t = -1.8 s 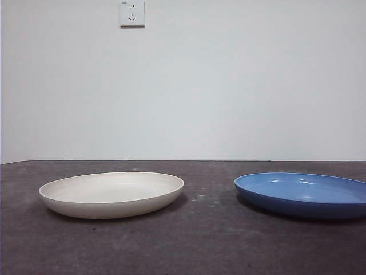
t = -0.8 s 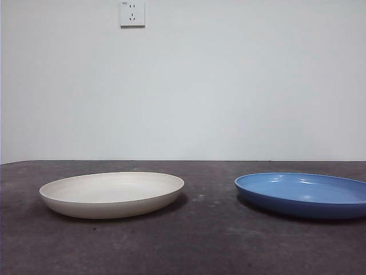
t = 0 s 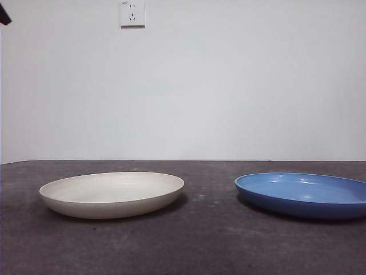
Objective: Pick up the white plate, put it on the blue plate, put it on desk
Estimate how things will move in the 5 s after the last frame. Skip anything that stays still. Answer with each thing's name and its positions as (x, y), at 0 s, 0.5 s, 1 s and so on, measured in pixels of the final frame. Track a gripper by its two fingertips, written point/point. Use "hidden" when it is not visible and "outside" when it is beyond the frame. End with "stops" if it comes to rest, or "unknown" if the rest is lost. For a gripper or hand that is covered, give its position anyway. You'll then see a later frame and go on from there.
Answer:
white plate: (112, 195) (112, 195) (112, 195) (112, 195) (112, 195) (115, 196) (119, 184) (159, 114) (226, 113) (290, 136) (308, 169)
left gripper: (6, 25)/(10, 22) (19, 87)/(44, 75) (30, 146)/(72, 128) (34, 179)/(74, 165) (43, 187)/(72, 179) (56, 188)/(65, 187) (61, 169)/(65, 167) (99, 107)/(103, 105) (160, 110)/(164, 109) (218, 134)/(222, 132) (237, 161)/(241, 160)

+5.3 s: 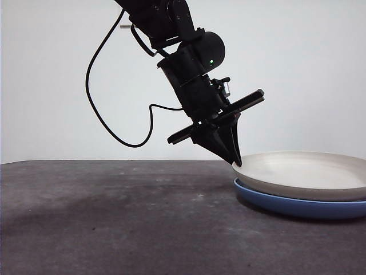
white plate: (308, 176) (307, 187) (307, 187) (308, 187) (307, 187) (307, 187) (307, 187) (307, 187) (305, 187) (302, 187) (293, 157)
blue plate: (308, 195) (309, 197) (309, 197) (310, 197) (309, 197) (309, 197) (309, 197) (309, 197) (308, 197) (304, 197) (295, 166)
left gripper: (236, 166)/(240, 165) (234, 165)/(255, 157) (227, 119)/(248, 109) outside outside outside outside outside outside outside outside
right gripper: outside outside outside outside outside outside outside (355, 177)/(365, 189) (358, 186)/(365, 194) (360, 187)/(365, 192) (349, 153)/(354, 158)

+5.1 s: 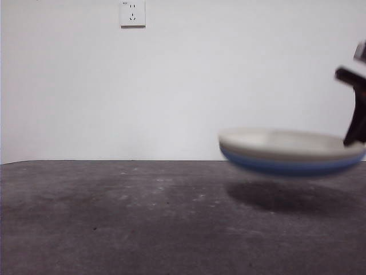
white plate: (290, 149) (250, 126) (216, 143) (202, 172) (201, 184) stops
blue plate: (292, 158) (252, 135) (218, 152) (204, 182) (203, 194) stops
right gripper: (345, 144)/(351, 149) (307, 124)/(312, 128) (272, 140)/(277, 144) (257, 168)/(263, 171) (253, 176)/(266, 183) (250, 144)/(274, 156) (274, 86)/(298, 103) (304, 44)/(325, 64) (313, 48)/(320, 54) (307, 45)/(313, 49) (303, 42)/(309, 47)

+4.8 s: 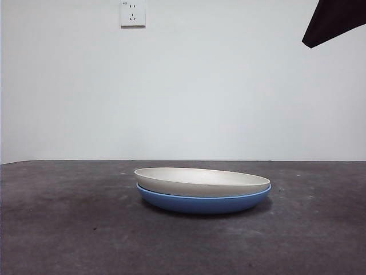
right gripper: (304, 42)/(309, 47) (303, 42)/(309, 47) (303, 42)/(309, 47) (303, 42)/(309, 47) (303, 42)/(309, 47) (303, 42)/(309, 47) (305, 39)/(311, 44) (313, 29)/(320, 34) outside outside outside

